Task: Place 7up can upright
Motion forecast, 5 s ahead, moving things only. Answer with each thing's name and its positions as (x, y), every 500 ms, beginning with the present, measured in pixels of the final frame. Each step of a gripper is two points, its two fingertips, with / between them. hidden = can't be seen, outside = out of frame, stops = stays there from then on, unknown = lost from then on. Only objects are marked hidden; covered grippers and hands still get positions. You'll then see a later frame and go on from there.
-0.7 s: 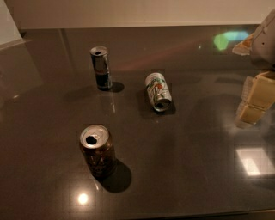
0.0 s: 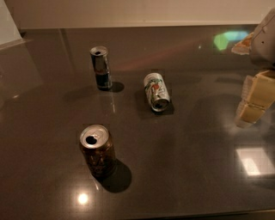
white and green 7up can: (157, 92) (157, 92) (158, 92) (158, 92) (157, 92) (156, 92) (156, 92) (157, 92) (157, 92) (157, 91) (156, 85)
robot gripper: (232, 51)/(239, 126) (204, 48)/(222, 118) (176, 46)/(205, 109) (149, 47)/(192, 103) (133, 60)/(190, 101) (132, 72)/(193, 98) (130, 81)/(193, 98) (128, 88)/(190, 100) (133, 95)/(180, 103) (141, 99)/(170, 104) (140, 89)/(167, 100)

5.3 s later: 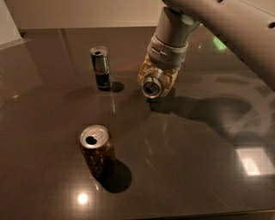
white and green 7up can: (156, 80) (151, 71) (152, 65) (157, 65) (162, 66) (166, 70) (169, 72) (172, 74) (175, 79) (177, 82) (179, 84)
robot gripper: (139, 81)/(163, 96) (135, 67)/(157, 86) (136, 56)/(151, 78) (145, 53)/(149, 73) (152, 54)/(150, 70) (159, 56)/(155, 71) (164, 59)/(159, 72) (168, 61)/(163, 74) (171, 64)/(167, 78) (174, 66)/(170, 84) (177, 64)/(176, 92)

